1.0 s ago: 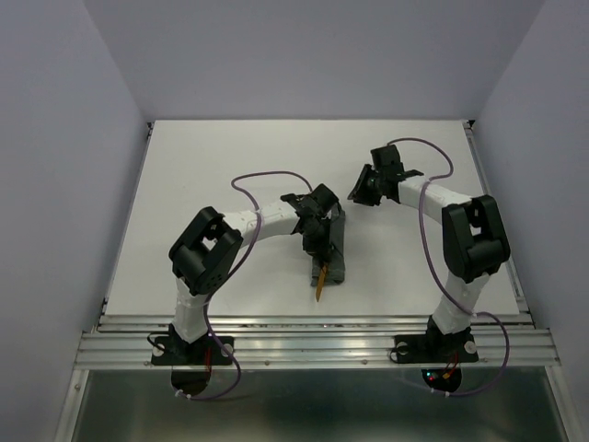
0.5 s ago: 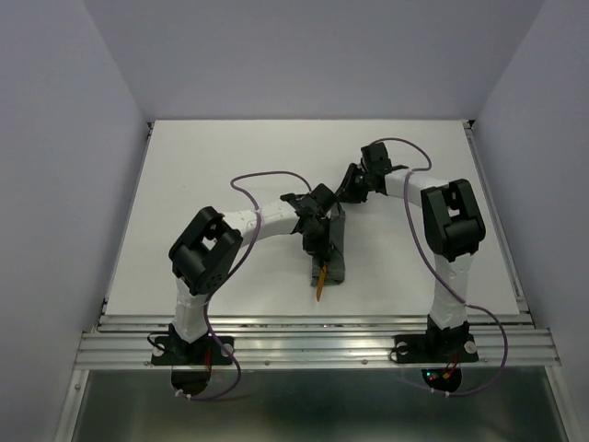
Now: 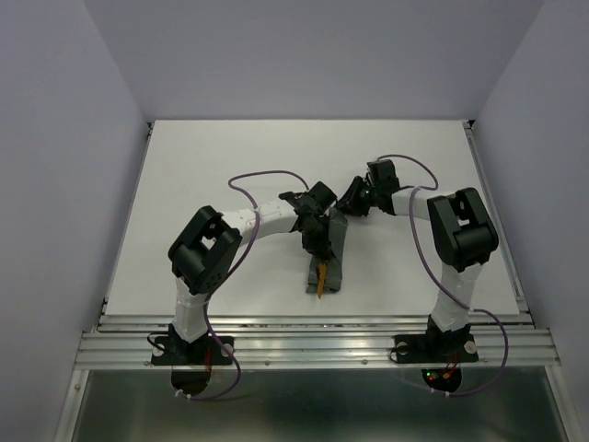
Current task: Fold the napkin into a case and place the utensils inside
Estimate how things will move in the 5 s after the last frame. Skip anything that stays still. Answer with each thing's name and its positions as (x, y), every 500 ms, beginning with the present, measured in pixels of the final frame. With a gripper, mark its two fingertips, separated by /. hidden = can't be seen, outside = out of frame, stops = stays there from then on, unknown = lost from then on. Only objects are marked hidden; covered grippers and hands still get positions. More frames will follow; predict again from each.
robot's left gripper: (328, 257)/(330, 257) (329, 257)/(331, 256) (330, 257)/(332, 256) (325, 257)/(334, 256) (323, 264)/(332, 264) (320, 272)/(325, 272) (325, 273)/(325, 273) (327, 270)/(327, 270) (328, 264)/(328, 264) (333, 259)/(333, 259) (327, 263)/(331, 263)

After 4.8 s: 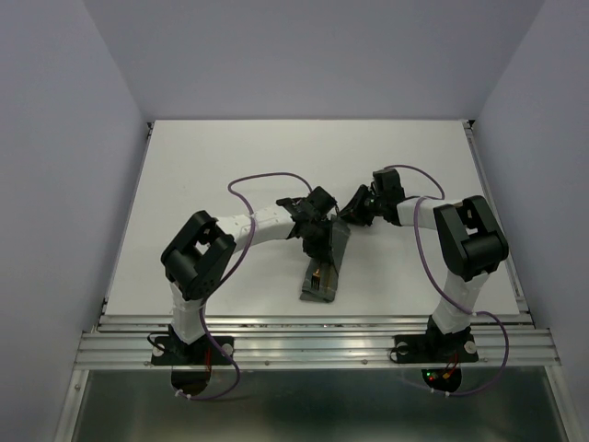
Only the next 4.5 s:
folded grey napkin: (326, 259) (325, 259) (325, 260) (325, 260) (325, 255) (328, 233) (325, 232) (330, 227) (338, 220) (338, 220)
gold knife with dark handle: (328, 260) (328, 261) (328, 262) (328, 262) (328, 257) (329, 235) (327, 235) (331, 229) (337, 223) (337, 223)
gold fork with dark handle: (323, 260) (323, 261) (322, 262) (322, 262) (323, 256) (325, 230) (323, 229) (328, 224) (335, 216) (335, 216)
robot's left gripper: (330, 261)/(332, 260) (321, 268)/(327, 268) (324, 264)/(324, 264) (308, 291)/(308, 291) (310, 296)/(310, 296) (294, 256)/(294, 256) (286, 253)/(286, 253) (288, 255)/(288, 255) (295, 220)/(295, 220) (266, 205)/(269, 205)
robot's right gripper: (336, 216)/(338, 218) (335, 217)/(337, 219) (338, 216)/(342, 218) (349, 203)/(354, 205) (352, 247)/(356, 248) (350, 253)/(354, 254) (340, 243)/(344, 245) (338, 238)/(343, 239) (395, 199)/(421, 215) (413, 211)/(440, 228)

